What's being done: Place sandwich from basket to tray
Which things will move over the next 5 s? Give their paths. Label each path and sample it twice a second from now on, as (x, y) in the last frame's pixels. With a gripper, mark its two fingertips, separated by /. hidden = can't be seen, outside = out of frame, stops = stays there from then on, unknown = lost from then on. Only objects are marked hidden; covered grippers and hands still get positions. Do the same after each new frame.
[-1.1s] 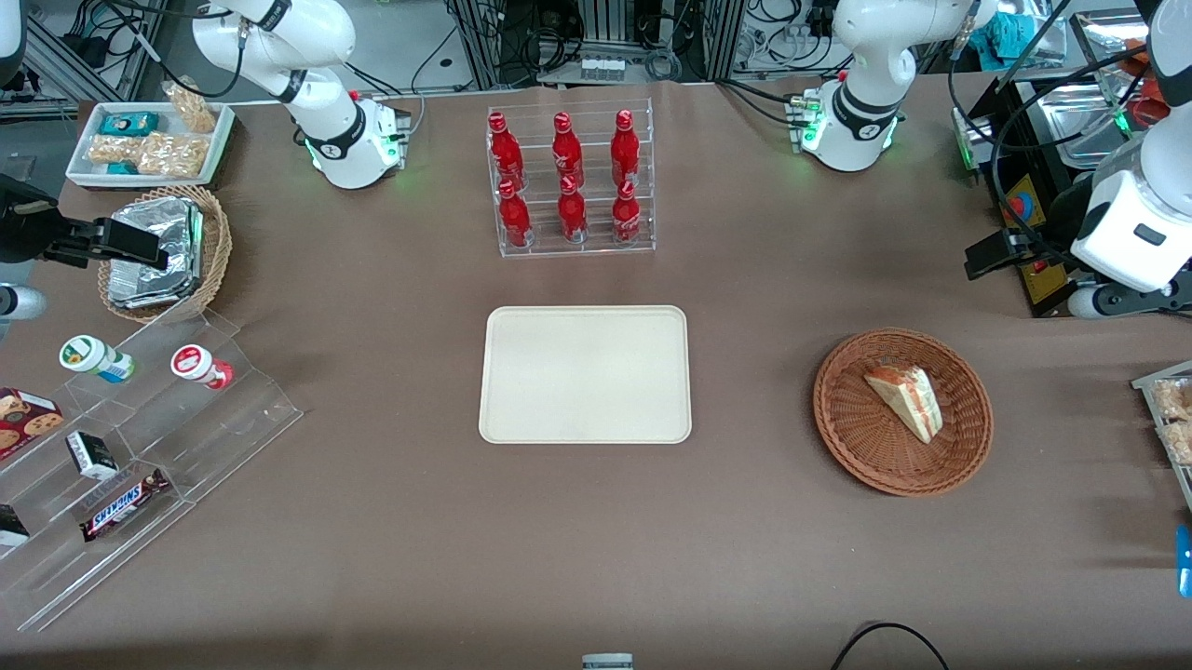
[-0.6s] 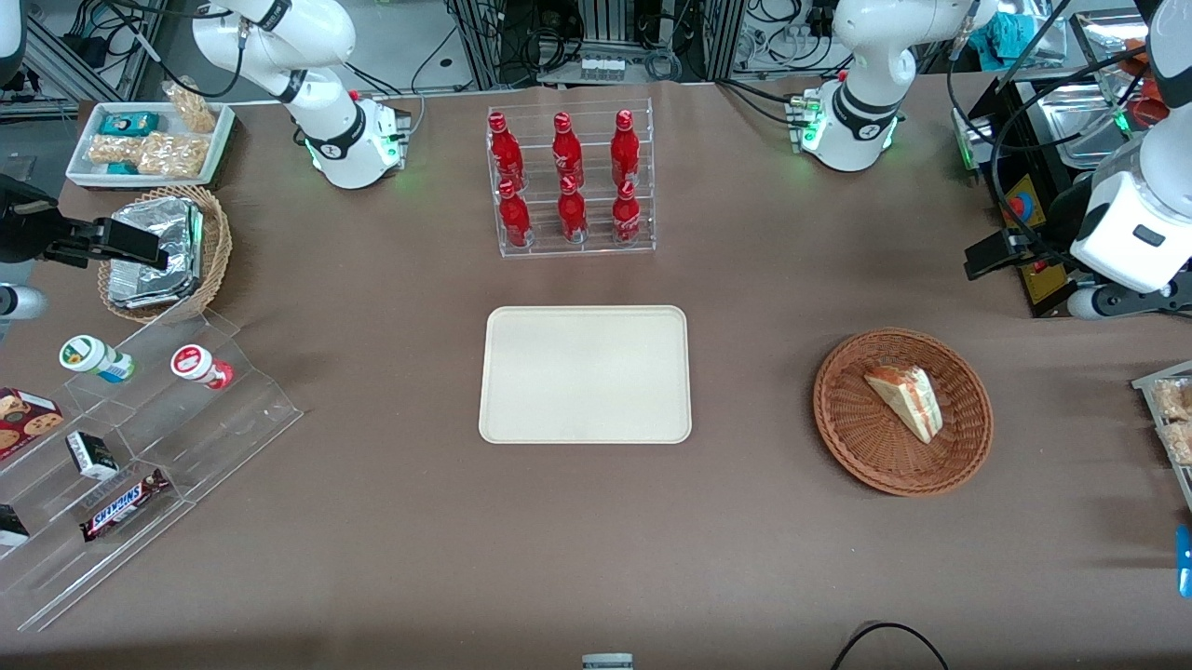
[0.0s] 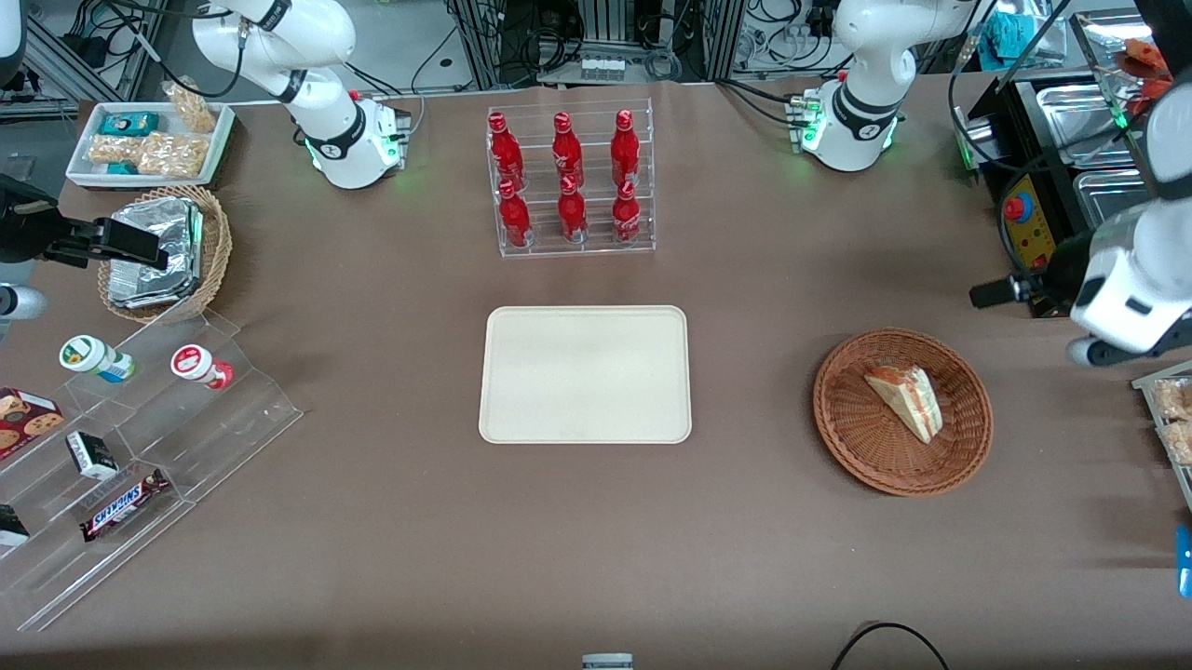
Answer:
wedge sandwich: (905, 400) (905, 400) (905, 400) (905, 400) (905, 400) (902, 402) (894, 407) (751, 375) (643, 361) (611, 359) (604, 359)
gripper: (975, 300)/(1040, 283) (948, 361)/(999, 340) (935, 391)/(974, 362) (904, 407)/(942, 380) (888, 401)/(925, 375) (894, 395)/(913, 382) (889, 397)/(897, 392) (742, 354)/(751, 352) (620, 336)/(628, 335) (592, 344)/(605, 343) (574, 354)/(619, 350)

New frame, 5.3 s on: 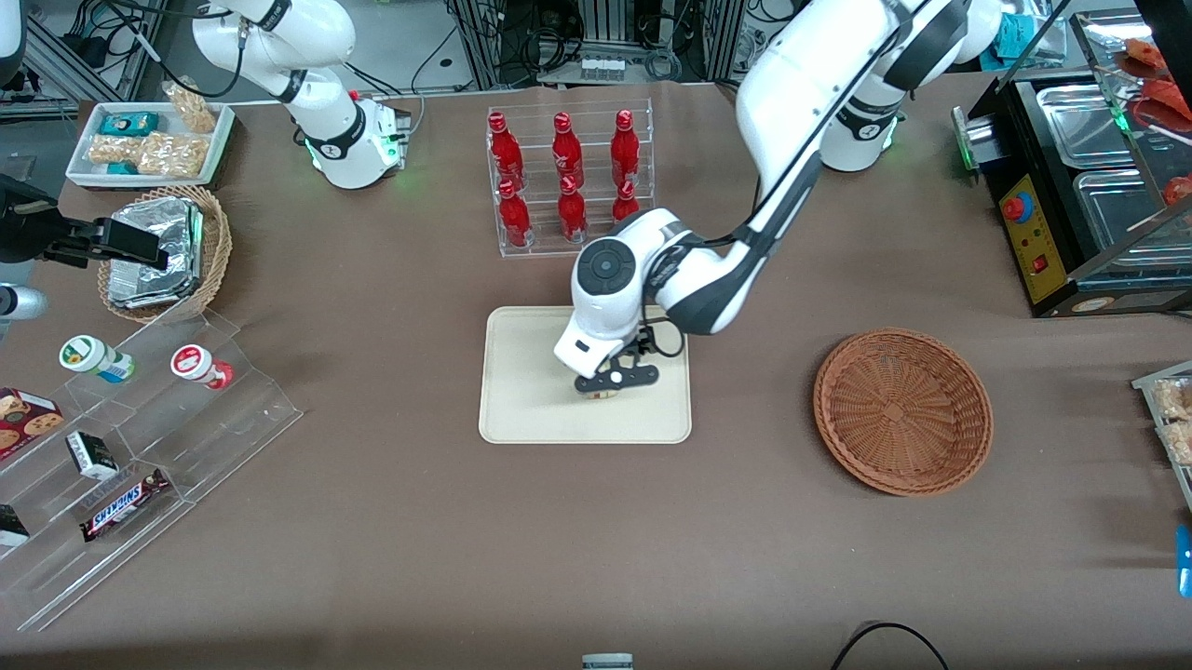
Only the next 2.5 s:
gripper: (585, 366)/(635, 359) (672, 359)/(729, 346) (843, 311)/(910, 307) (964, 267)/(1035, 263) (973, 215)/(1052, 205) (970, 212)/(1046, 196)

